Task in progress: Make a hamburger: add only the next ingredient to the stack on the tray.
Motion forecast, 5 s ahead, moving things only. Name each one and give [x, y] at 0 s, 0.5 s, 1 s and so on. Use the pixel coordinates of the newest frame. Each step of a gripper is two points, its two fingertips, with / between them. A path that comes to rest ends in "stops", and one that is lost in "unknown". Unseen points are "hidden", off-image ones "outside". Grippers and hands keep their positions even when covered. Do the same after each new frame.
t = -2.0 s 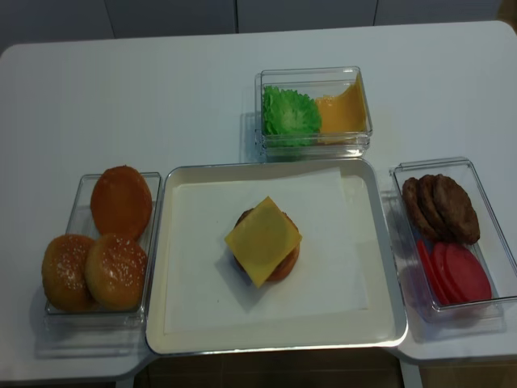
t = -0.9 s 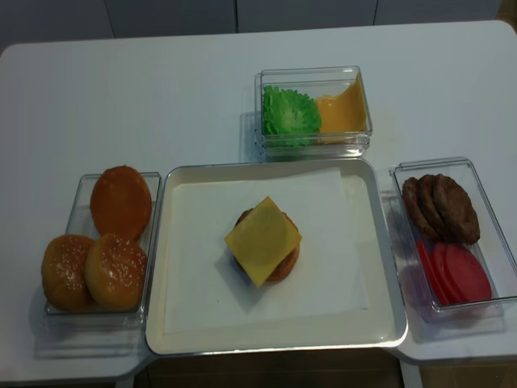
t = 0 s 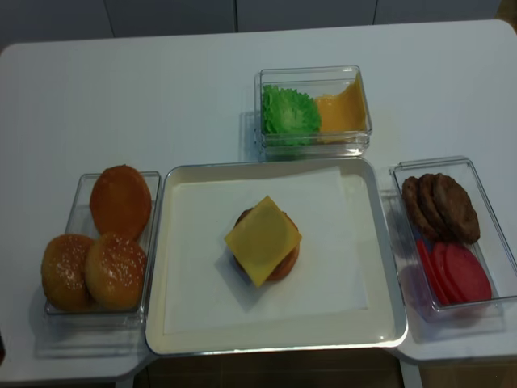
sesame top bun: [71, 273] [71, 273] [71, 273] [71, 273] [71, 273] [72, 273] [73, 274] [71, 272] [65, 251] [68, 191] [130, 163]
sesame top bun: [115, 272] [115, 272] [115, 272] [115, 272] [115, 272] [115, 272] [115, 272] [116, 273] [116, 272] [114, 279] [113, 283]
black gripper: outside [47, 260]/[39, 273] [62, 238]/[48, 245] [60, 244]/[45, 254] [69, 256]/[48, 270] [70, 257]/[50, 271] [69, 260]/[55, 272] [67, 255]/[56, 265] [62, 233]/[53, 241] [62, 173]/[53, 183] [123, 145]/[114, 154]

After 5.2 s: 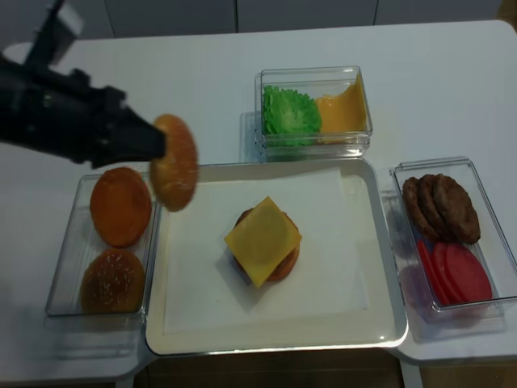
sesame top bun: [174, 162] [257, 173] [273, 185] [271, 199] [269, 202] [268, 206] [270, 205] [273, 213] [272, 216] [269, 220] [268, 220]
black gripper: [166, 144]/[157, 153] [252, 155]/[243, 164] [268, 166]/[259, 177] [266, 177]/[256, 188] [264, 179]/[254, 190] [261, 181]/[252, 192] [263, 179]/[253, 191] [266, 189]/[256, 200] [264, 193]/[253, 204] [259, 199]/[248, 209] [256, 199]/[245, 209]

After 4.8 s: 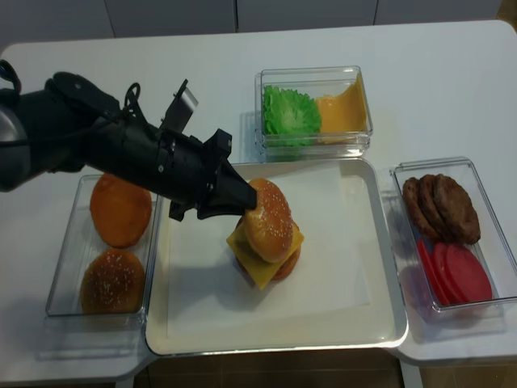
sesame top bun: [268, 220] [267, 221] [269, 226] [266, 228] [267, 227] [273, 231] [278, 234] stops
black gripper: [256, 199]/[246, 209] [256, 200]/[245, 210] [255, 206]/[242, 220] [258, 206]/[238, 225] [263, 199]/[238, 220] [269, 202]/[240, 223] [266, 206]/[234, 223] [216, 226]/[185, 244] [140, 263]/[111, 283] [73, 314]/[48, 335] [37, 368]/[16, 386]

